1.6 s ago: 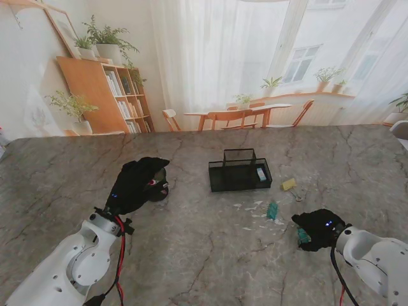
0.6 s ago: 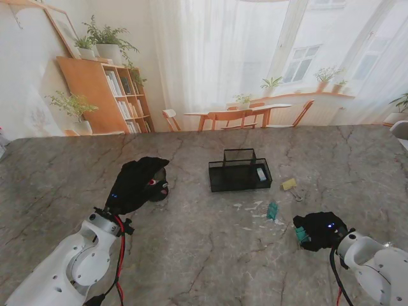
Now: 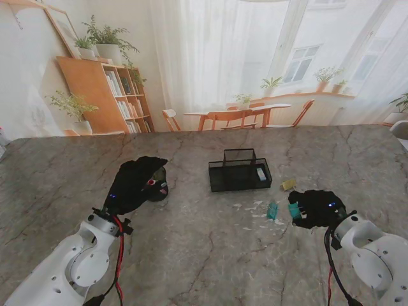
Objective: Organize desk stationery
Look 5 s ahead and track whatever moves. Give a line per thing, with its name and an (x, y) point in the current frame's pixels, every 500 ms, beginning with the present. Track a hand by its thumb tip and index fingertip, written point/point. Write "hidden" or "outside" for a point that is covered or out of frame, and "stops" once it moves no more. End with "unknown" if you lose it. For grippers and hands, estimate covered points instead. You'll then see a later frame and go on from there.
teal binder clip: (296, 210) (276, 178) (257, 151) (238, 146) (235, 146) (235, 147) (234, 146) (233, 147) (237, 169) stops
right black-gloved robot hand: (293, 222)/(291, 201) (274, 188)/(272, 169) (255, 160)/(254, 143) (236, 155)/(235, 139) (233, 155)/(232, 140) (235, 156)/(232, 141) (232, 155)/(230, 140) (233, 156)/(229, 142) (232, 157)/(227, 143) (238, 156)/(230, 134) (259, 191)/(250, 161)

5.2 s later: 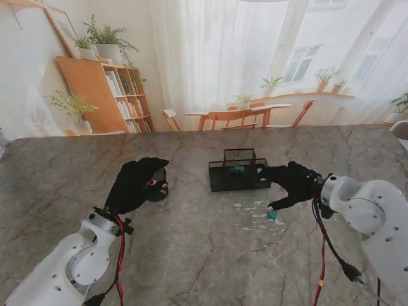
teal binder clip: (272, 210) (272, 210) (271, 210) (271, 208) (271, 207) (271, 207) (271, 210) (268, 203) (260, 172) (247, 157) (233, 150)
right black-gloved robot hand: (268, 208)/(258, 174) (269, 221)/(264, 188) (269, 223)/(267, 194) (269, 219)/(267, 195) (269, 216)/(268, 196) (269, 216)/(267, 196) (269, 220)/(266, 199) (265, 212)/(266, 192) (256, 182)/(259, 163) (243, 166)/(246, 148) (230, 157)/(234, 141)

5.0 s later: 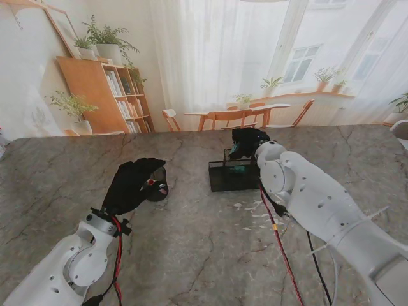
teal binder clip: (233, 150) (233, 152) (233, 154) (233, 155) (233, 158) stops
right black-gloved robot hand: (229, 157)/(234, 141) (230, 158)/(235, 143) (229, 158)/(237, 143) (229, 157)/(237, 144) (226, 154)/(237, 142) (225, 152)/(234, 139) (226, 152)/(233, 138) (248, 165)/(248, 140) (276, 182)/(274, 150) (280, 193)/(286, 163) (278, 197)/(288, 172)

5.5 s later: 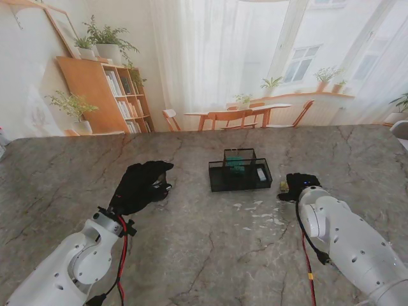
yellow binder clip: (288, 188) (287, 187) (287, 185) hidden hidden (285, 176) (269, 164) (248, 149) (246, 153) (247, 156) (247, 157)
right black-gloved robot hand: (277, 197)/(288, 177) (277, 191)/(286, 178) (278, 188)/(284, 178) (280, 190)/(283, 178) (282, 193)/(285, 179) (276, 177)/(283, 166) (258, 161)/(266, 151) (237, 145)/(244, 136) (235, 148)/(242, 139) (235, 150)/(242, 142) (235, 152)/(241, 143)

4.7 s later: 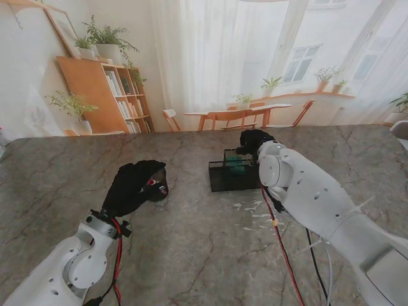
teal binder clip: (237, 169) (237, 169) (237, 169) (237, 169) (237, 169) (237, 169) (237, 169) (237, 169) (238, 173) (240, 177) (253, 182)
teal binder clip: (233, 161) (233, 161) (233, 161) (233, 162) (233, 162) (233, 162) (233, 162) (233, 162) (234, 165) (237, 168) (249, 174)
yellow binder clip: (247, 156) (247, 158) (247, 160) (246, 167) (245, 169) (245, 169) (245, 169) (245, 169) (246, 175) (249, 179) (262, 185)
black mesh desk organizer: (240, 172) (240, 172) (240, 172) (240, 172) (240, 172) (240, 172) (240, 172) (240, 172) (240, 176) (243, 180) (257, 187)
right black-gloved robot hand: (235, 151)/(242, 142) (235, 153)/(241, 143) (232, 153)/(239, 140) (230, 153)/(235, 135) (231, 159)/(230, 133) (233, 167)/(225, 134) (234, 177)/(223, 143) (232, 174)/(220, 146) (236, 174)/(223, 154) (240, 177)/(226, 160) (254, 184)/(239, 168)

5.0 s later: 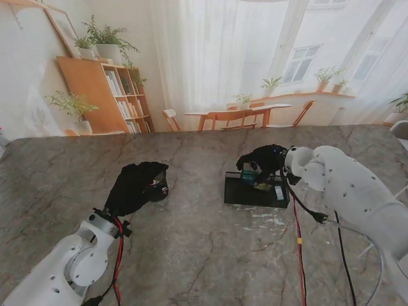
teal binder clip: (253, 182) (273, 192) (291, 202) (295, 203) (299, 204) stops
teal binder clip: (249, 174) (270, 186) (288, 196) (292, 197) (297, 198) (299, 199) stops
yellow binder clip: (262, 185) (282, 196) (301, 207) (305, 208) (308, 209) stops
black mesh desk organizer: (257, 187) (277, 198) (295, 209) (299, 210) (303, 211) stops
left black-gloved robot hand: (166, 189)/(168, 166) (168, 190)/(170, 168) (171, 191)/(175, 170) (172, 191)/(175, 170) (172, 191)/(175, 171) (173, 191)/(175, 171) (173, 192)/(176, 171) (171, 191)/(174, 170) (168, 191)/(171, 169) (165, 191)/(167, 168) (161, 199)/(161, 168)
right black-gloved robot hand: (254, 184)/(239, 168) (275, 196)/(259, 182) (293, 207)/(276, 193) (295, 207)/(280, 195) (297, 207)/(284, 197) (297, 207)/(285, 197) (292, 204)/(283, 190) (281, 186)/(270, 170) (247, 162)/(241, 142) (202, 180)/(202, 157) (203, 189)/(203, 168)

